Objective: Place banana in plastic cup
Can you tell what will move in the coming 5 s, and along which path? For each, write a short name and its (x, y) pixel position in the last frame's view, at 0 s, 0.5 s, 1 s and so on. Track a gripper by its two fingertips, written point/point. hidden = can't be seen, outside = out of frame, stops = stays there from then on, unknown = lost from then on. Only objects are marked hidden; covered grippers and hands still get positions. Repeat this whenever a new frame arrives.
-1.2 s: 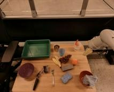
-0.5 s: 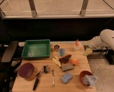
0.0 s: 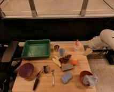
robot's right gripper: (83, 55)/(85, 45) (83, 55)/(85, 45) (83, 55)/(85, 45) (83, 55)/(83, 44) (73, 55)/(72, 44) (61, 57)/(58, 46) (61, 57)/(58, 46) (58, 60)/(55, 49) (56, 63)/(54, 53) (55, 65)/(54, 56) (55, 64)/(55, 60)

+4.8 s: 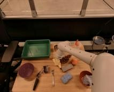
yellow banana bunch: (57, 62) (58, 62) (59, 58) (61, 49) (64, 42) (63, 43) (61, 47) (61, 49) (60, 50) stops
robot's right gripper: (55, 65)/(55, 58) (55, 62)/(55, 61) (56, 58)/(56, 57) (59, 47)/(59, 47) (62, 41)/(62, 40) (60, 44)/(60, 41) (58, 47)/(58, 43) (58, 50)/(59, 45) (59, 53)/(60, 44) (59, 53)/(60, 43) (64, 51)/(65, 41)

